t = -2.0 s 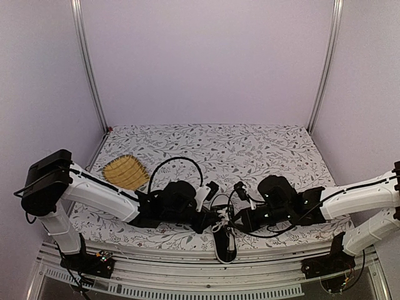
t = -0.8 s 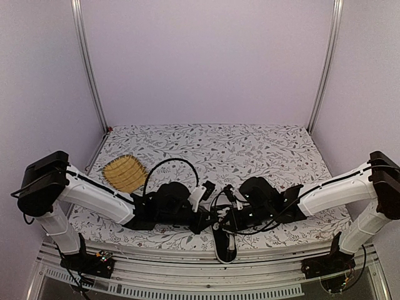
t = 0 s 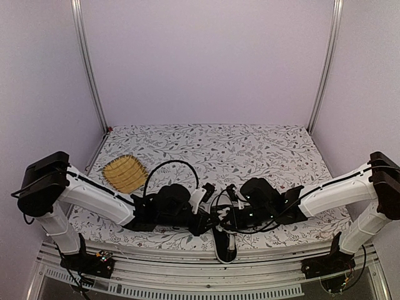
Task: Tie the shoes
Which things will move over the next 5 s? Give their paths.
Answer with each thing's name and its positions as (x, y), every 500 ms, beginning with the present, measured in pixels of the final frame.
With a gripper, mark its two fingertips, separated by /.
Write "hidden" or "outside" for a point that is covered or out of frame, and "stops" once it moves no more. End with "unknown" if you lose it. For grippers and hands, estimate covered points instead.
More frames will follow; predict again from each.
robot's right gripper: (222, 223)/(223, 223) (222, 223)/(223, 223) (222, 223)/(223, 223) (222, 223)/(223, 223) (223, 222)/(225, 222) (225, 216)/(235, 214) (208, 233)/(220, 226) (212, 230)/(221, 224) (213, 232)/(222, 226) (213, 234)/(221, 229) (215, 239)/(222, 235)

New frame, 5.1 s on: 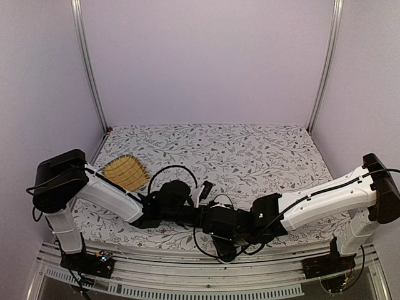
robot's left gripper: (221, 219)/(221, 219) (220, 221)/(220, 221) (219, 220)/(219, 220) (219, 220)/(219, 220) (219, 220)/(219, 220) (218, 218)/(218, 218) (215, 217)/(215, 217) (209, 216)/(209, 216) (202, 211)/(202, 211) (198, 206)/(198, 206) (194, 205)/(198, 205)
robot's right gripper: (216, 240)/(224, 236) (217, 236)/(225, 233) (217, 233)/(225, 231) (221, 229)/(225, 228) (226, 227)/(227, 227) (228, 227)/(229, 227) (234, 231)/(235, 231) (242, 237)/(243, 237) (244, 242)/(245, 242) stops

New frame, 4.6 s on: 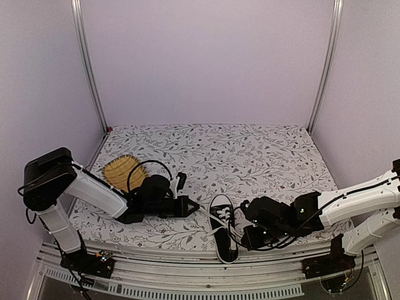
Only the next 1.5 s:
robot's left gripper: (197, 206)/(197, 206) (187, 202)/(201, 202) (163, 159)/(179, 158) (82, 162)/(101, 155)
robot's right gripper: (242, 242)/(243, 242) (238, 244)/(254, 239) (246, 183)/(268, 185) (309, 157)/(327, 167)

